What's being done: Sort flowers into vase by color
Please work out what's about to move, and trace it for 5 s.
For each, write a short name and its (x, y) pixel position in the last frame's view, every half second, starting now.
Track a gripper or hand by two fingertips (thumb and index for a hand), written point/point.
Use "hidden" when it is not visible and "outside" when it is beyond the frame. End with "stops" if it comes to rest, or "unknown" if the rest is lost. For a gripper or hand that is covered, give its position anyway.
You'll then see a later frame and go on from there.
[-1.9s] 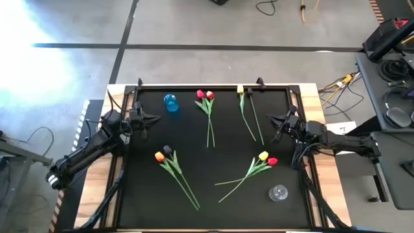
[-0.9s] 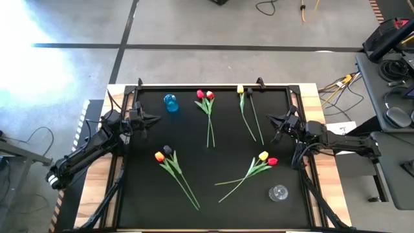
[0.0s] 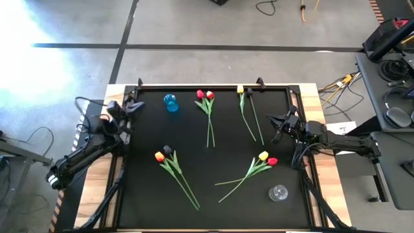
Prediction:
orange tulip: (174, 177) (174, 177) (174, 177) (174, 177) (174, 177) (174, 177) (174, 177) (174, 177) (174, 177) (170, 174) (166, 172)
left gripper: (144, 104)/(144, 102) (160, 113)/(160, 111) (177, 121)/(177, 119) (176, 147)/(179, 144) (172, 177)/(177, 173) (177, 185)/(186, 179) (175, 184)/(183, 178) (174, 182)/(181, 177) (175, 180)/(177, 178) (170, 177)/(172, 176) (165, 175)/(167, 174)

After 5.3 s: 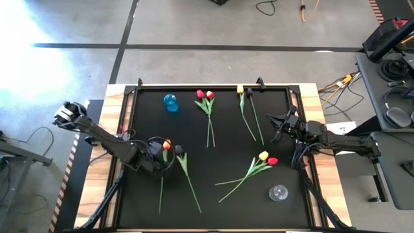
orange tulip: (163, 171) (160, 127) (159, 88) (160, 70) (160, 67) (162, 67) (174, 85) (196, 113) (197, 115) (197, 115) (198, 110)
left gripper: (162, 173)/(164, 172) (163, 141)/(164, 139) (162, 99)/(162, 96) (161, 74)/(160, 71) (161, 70)/(160, 67) (162, 69)/(162, 67) (162, 79)/(165, 71) (162, 89)/(167, 78) (179, 107)/(180, 99) (193, 116)/(194, 109) (197, 113)/(197, 107)

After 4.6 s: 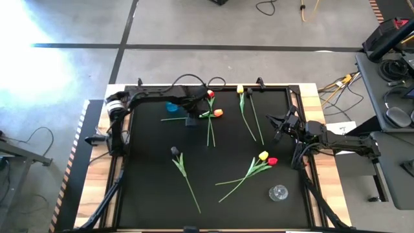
orange tulip: (197, 115) (198, 109) (199, 103) (196, 96) (179, 85) (174, 82) (173, 80) (167, 82) (163, 82) (161, 80) (158, 77)
blue glass vase: (171, 103) (171, 103) (171, 103) (171, 103) (171, 103) (171, 103) (171, 103) (171, 103) (169, 101) (166, 98) (162, 95)
left gripper: (196, 118)/(197, 111) (197, 111)/(198, 106) (198, 105)/(199, 101) (196, 97)/(196, 94) (182, 83)/(182, 81) (178, 80)/(178, 78) (177, 81)/(176, 78) (169, 81)/(169, 78) (165, 81)/(164, 77) (163, 79)/(160, 76) (160, 77)/(157, 74)

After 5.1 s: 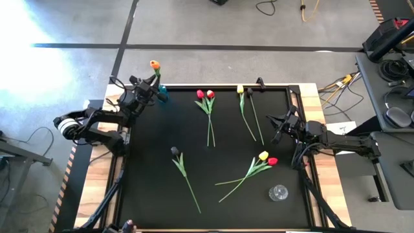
orange tulip: (158, 77) (156, 77) (155, 76) (153, 76) (152, 74) (149, 79) (147, 82) stops
left gripper: (160, 77)/(157, 74) (160, 77)/(156, 71) (159, 78)/(155, 69) (159, 73)/(153, 67) (158, 72)/(149, 67) (154, 78)/(144, 74) (152, 83)/(143, 80) (152, 89)/(146, 85) (155, 100)/(152, 95) (161, 115)/(160, 111) (166, 127)/(166, 125)
hand on the left: (135, 227)/(130, 222) (134, 224)/(129, 220) (133, 222)/(128, 217) (129, 221)/(122, 218) (125, 223)/(119, 220) outside outside outside outside outside outside

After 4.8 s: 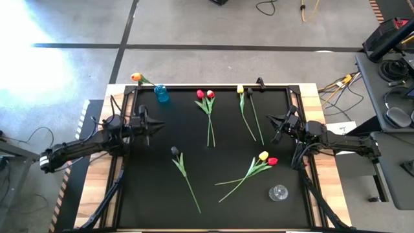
yellow tulip: (245, 109) (245, 109) (245, 109) (245, 109) (245, 109) (245, 109) (245, 109) (245, 109) (244, 109) (244, 109) (237, 106)
left gripper: (165, 124)/(165, 122) (167, 127)/(167, 125) (168, 128)/(168, 126) (170, 129)/(170, 127) stops
right gripper: (267, 117)/(267, 115) (261, 115)/(263, 113) (252, 112)/(255, 110) (242, 109)/(248, 108) (238, 109)/(246, 108) (239, 113)/(248, 111) (238, 116)/(248, 114) (237, 115)/(247, 114) (235, 114)/(246, 113) (238, 110)/(243, 109) (233, 105)/(235, 104)

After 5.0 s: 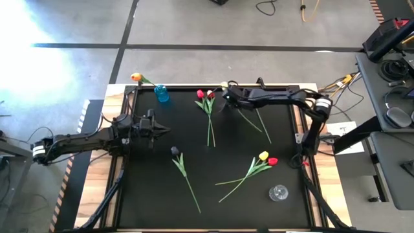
yellow tulip: (237, 106) (206, 99) (188, 87) (169, 77) (169, 69) (168, 61) (171, 62) (174, 62) (175, 61) (176, 65) (178, 66)
left gripper: (171, 131)/(171, 129) (166, 127)/(166, 126) (161, 127)/(161, 125) stops
right gripper: (233, 105)/(235, 104) (205, 101)/(207, 99) (189, 92)/(191, 90) (170, 80)/(171, 77) (168, 72)/(169, 69) (166, 63)/(167, 61) (168, 64)/(170, 61) (172, 63)/(173, 60) (173, 62)/(175, 60) (174, 66)/(176, 64) (176, 67)/(178, 64)

